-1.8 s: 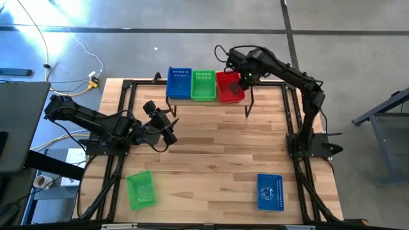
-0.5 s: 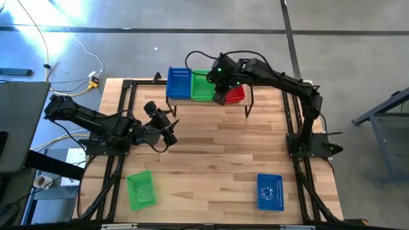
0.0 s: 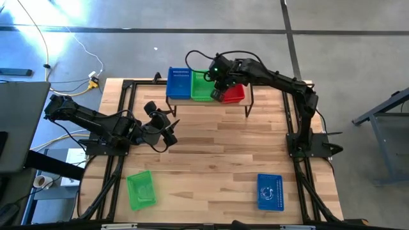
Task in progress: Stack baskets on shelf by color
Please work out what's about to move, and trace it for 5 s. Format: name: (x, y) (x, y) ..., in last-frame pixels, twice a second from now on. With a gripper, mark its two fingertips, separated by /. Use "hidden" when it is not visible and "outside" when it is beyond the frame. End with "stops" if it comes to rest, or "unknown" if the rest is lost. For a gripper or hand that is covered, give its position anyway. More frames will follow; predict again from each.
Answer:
robot's left gripper: (174, 111)/(179, 119) (174, 111)/(179, 119) (174, 111)/(179, 119) (174, 121)/(177, 130) (162, 144)/(163, 153) (149, 162)/(151, 170) (137, 173)/(142, 179) (126, 183)/(133, 187) (123, 185)/(131, 189) (124, 184)/(132, 188) (128, 185)/(133, 187)
robot's right gripper: (217, 86)/(219, 83) (221, 82)/(222, 80) (222, 80)/(224, 77) (221, 97)/(222, 94) (224, 112)/(225, 109) (223, 125)/(224, 122) (216, 132)/(217, 129) (215, 136)/(216, 132) (215, 138)/(216, 135) (215, 142)/(216, 138) (215, 142)/(215, 139)

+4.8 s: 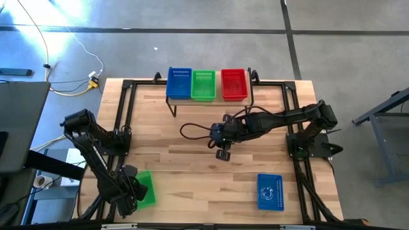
green plastic basket: (141, 190) (148, 183) (155, 176) (163, 167) (172, 154) (176, 145) (178, 139) (181, 136) (183, 135) (185, 134) (186, 132)
robot's left gripper: (125, 184)/(133, 187) (137, 182)/(137, 183) (146, 170)/(146, 170) (157, 154)/(157, 154) (164, 142)/(164, 142) (168, 134)/(168, 134) (169, 128)/(169, 128) (172, 127)/(172, 127) (175, 127)/(175, 127) (175, 127)/(176, 127) (172, 129)/(177, 132)
robot's right gripper: (215, 142)/(216, 139) (213, 146)/(214, 142) (211, 150)/(212, 145) (205, 145)/(209, 139) (202, 144)/(206, 138) (194, 143)/(198, 137) (192, 141)/(198, 136) (190, 140)/(195, 136) (192, 136)/(195, 135) (195, 133)/(195, 133) (195, 129)/(195, 129)

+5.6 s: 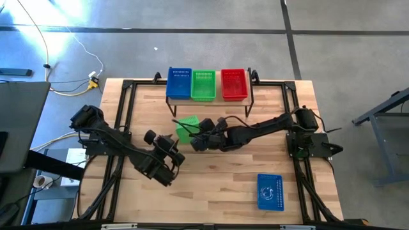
green plastic basket: (189, 130) (193, 131) (197, 127) (206, 99) (209, 72) (206, 72) (204, 73) (207, 75) (208, 79) (210, 81) (210, 82)
robot's left gripper: (173, 134)/(178, 139) (171, 135)/(176, 139) (165, 126)/(170, 130) (161, 109)/(167, 113) (158, 102)/(164, 105) stops
robot's right gripper: (199, 127)/(199, 127) (203, 128)/(203, 128) (206, 121)/(206, 121) (216, 95)/(216, 95) (225, 61)/(225, 61) (217, 59)/(217, 59) (215, 72)/(215, 72) (216, 73)/(216, 73) (219, 75)/(219, 75) stops

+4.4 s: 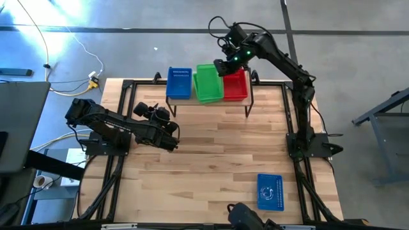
robot's left gripper: (158, 103)/(163, 107) (158, 104)/(163, 107) (158, 103)/(163, 107) (158, 102)/(163, 106) (162, 84)/(168, 88) (181, 78)/(187, 81) (193, 75)/(199, 77) (195, 68)/(201, 69) (195, 77)/(201, 78) (196, 81)/(202, 82) (195, 79)/(199, 80)
robot's right gripper: (219, 76)/(219, 76) (220, 76)/(220, 76) (220, 76)/(220, 76) (219, 73)/(222, 72) (225, 72)/(227, 70) (235, 63)/(238, 59) (239, 63)/(242, 59) (241, 64)/(243, 59) (243, 61)/(246, 56) stops

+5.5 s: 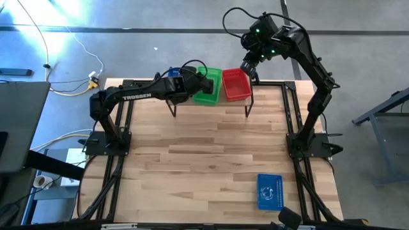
robot's left gripper: (196, 77)/(196, 77) (200, 74)/(201, 74) (201, 72)/(201, 72) (201, 77)/(201, 77) (198, 76)/(199, 76) (198, 74)/(201, 74) (204, 80)/(206, 83) (207, 104)/(209, 107) (209, 103)/(210, 106) (209, 98)/(211, 101) (212, 99)/(213, 102)
robot's right gripper: (244, 60)/(247, 56) (244, 61)/(247, 57) (244, 61)/(247, 57) (244, 61)/(247, 57) (244, 61)/(247, 57) (244, 61)/(247, 57) (247, 65)/(250, 61) (249, 83)/(252, 79) (257, 95)/(260, 92) (260, 115)/(264, 112) (257, 120)/(260, 117)

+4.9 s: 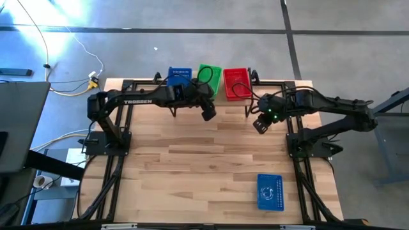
robot's left gripper: (212, 97)/(214, 100) (209, 85)/(211, 89) (210, 86)/(212, 89) (213, 89)/(214, 92) (216, 87)/(218, 90) (218, 87)/(219, 90) (210, 88)/(211, 91) (204, 99)/(205, 103) (206, 104)/(207, 108) (206, 108)/(207, 111) (201, 113)/(202, 116)
robot's right gripper: (258, 120)/(261, 117) (257, 119)/(260, 116) (256, 119)/(260, 116) (256, 119)/(260, 116) (256, 119)/(260, 116) (256, 119)/(260, 116) (261, 129)/(264, 127) (268, 149)/(272, 147) (272, 164)/(277, 162) (276, 179)/(280, 177) (280, 190)/(284, 188)

